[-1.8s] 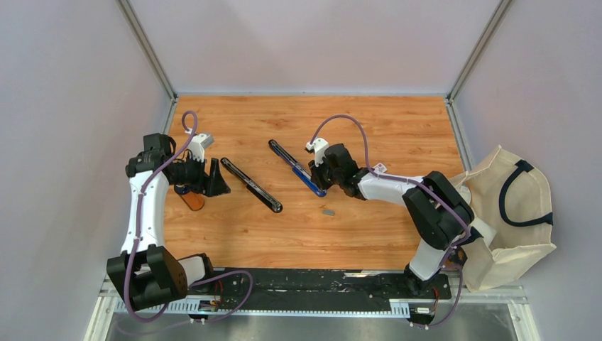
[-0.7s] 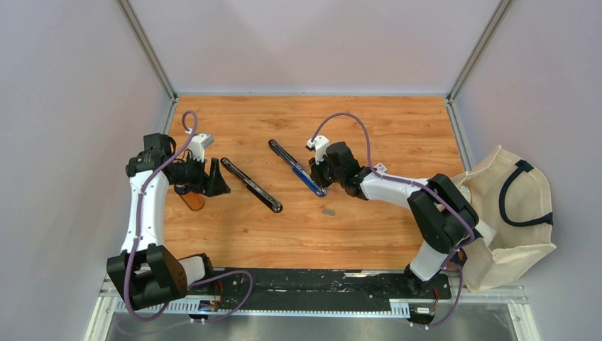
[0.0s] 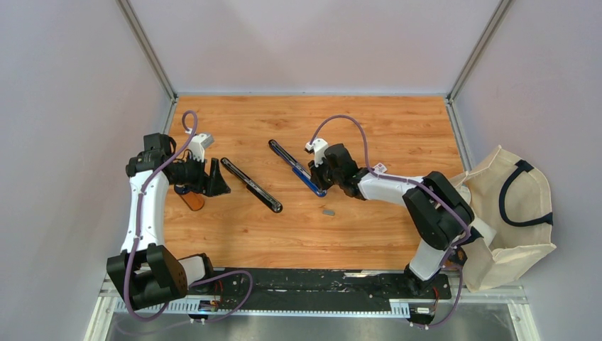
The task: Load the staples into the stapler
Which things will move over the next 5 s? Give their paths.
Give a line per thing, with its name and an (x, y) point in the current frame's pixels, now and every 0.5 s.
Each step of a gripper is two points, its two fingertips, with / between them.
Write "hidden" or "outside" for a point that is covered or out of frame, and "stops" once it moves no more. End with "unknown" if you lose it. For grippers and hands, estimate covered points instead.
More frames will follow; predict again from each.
robot's right gripper: (312, 180)/(314, 178) (311, 180)/(314, 177) (310, 183)/(318, 177) (317, 183)/(323, 172) (324, 217)/(327, 207) (326, 217)/(329, 207) (326, 216)/(327, 211) (326, 214)/(326, 212) (299, 183)/(300, 181) (268, 185)/(269, 184) (267, 190)/(268, 189)

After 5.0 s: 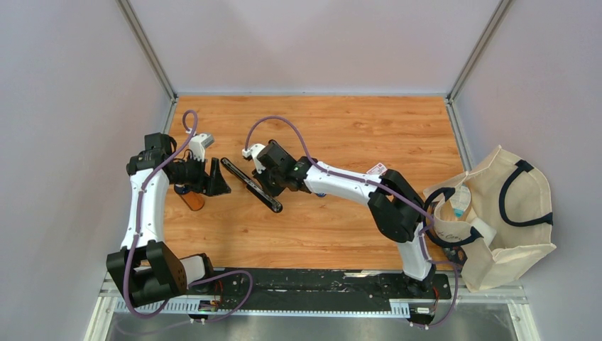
robot's right gripper: (266, 191)/(268, 189) (266, 193)/(268, 191) (267, 195)/(269, 194) (267, 196)/(269, 194) (268, 197)/(270, 195) (268, 196)/(270, 195) (269, 196)/(270, 194) (269, 197)/(271, 195) (268, 199)/(274, 193) (271, 202)/(277, 194) (291, 212)/(300, 187)

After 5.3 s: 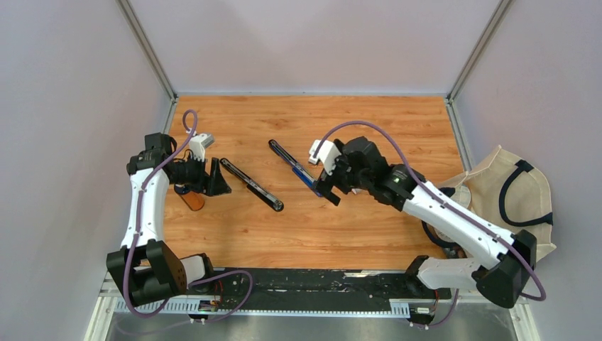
blue stapler: (298, 169) (298, 169) (298, 169) (298, 169) (298, 169) (295, 171) (294, 177) (304, 182) (310, 183) stops
robot's left gripper: (217, 185)/(231, 190) (216, 184)/(231, 189) (217, 183)/(231, 190) (218, 183)/(232, 190) (218, 183)/(232, 190) (218, 183)/(232, 190) (218, 183)/(232, 190) (219, 184)/(233, 190) (224, 170)/(238, 183) (274, 130)/(283, 147) (296, 138)/(304, 153)
robot's right gripper: (320, 192)/(333, 165) (348, 187)/(369, 163) (321, 169)/(340, 145) (304, 177)/(320, 155) (308, 183)/(318, 168) (313, 187)/(317, 181) (315, 190)/(317, 187) (331, 194)/(333, 191) (330, 197)/(338, 184) (332, 199)/(338, 187) (333, 201)/(339, 189)

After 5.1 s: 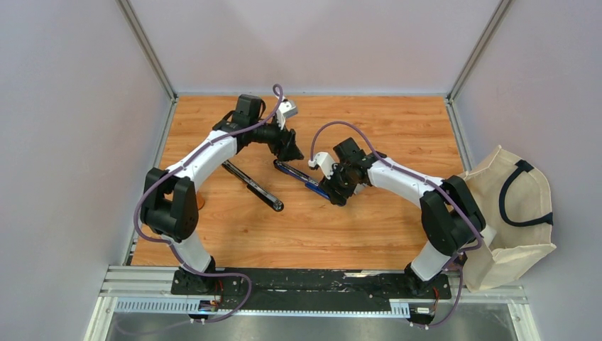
robot's left gripper: (296, 143)/(304, 157) (300, 138)/(310, 147) (298, 139)/(310, 144) (288, 141)/(301, 143) (289, 141)/(301, 143) (284, 147)/(296, 149) (267, 158)/(281, 162) (268, 167)/(281, 170) (268, 167)/(281, 170) (267, 165)/(280, 167) (267, 166)/(279, 165)

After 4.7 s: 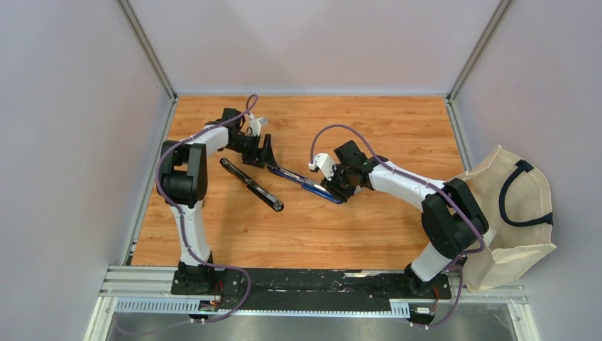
robot's left gripper: (266, 167)/(278, 166) (267, 165)/(279, 164) (267, 165)/(279, 163) (271, 164)/(283, 162) (268, 167)/(281, 166) (269, 169)/(283, 170) (271, 161)/(284, 164) (276, 152)/(287, 156) (276, 152)/(286, 156) (272, 159)/(284, 160) (278, 157)/(288, 158)

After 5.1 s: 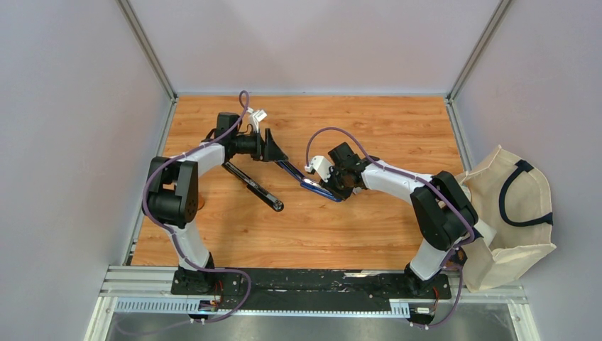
robot's left gripper: (280, 157)/(289, 158) (284, 152)/(290, 154) (285, 148)/(290, 151) (286, 146)/(290, 150) (282, 142)/(286, 145) (281, 152)/(290, 153) (288, 152)/(293, 154) (290, 147)/(293, 150) (291, 152)/(297, 157) (297, 154)/(302, 159) (296, 146)/(298, 151)

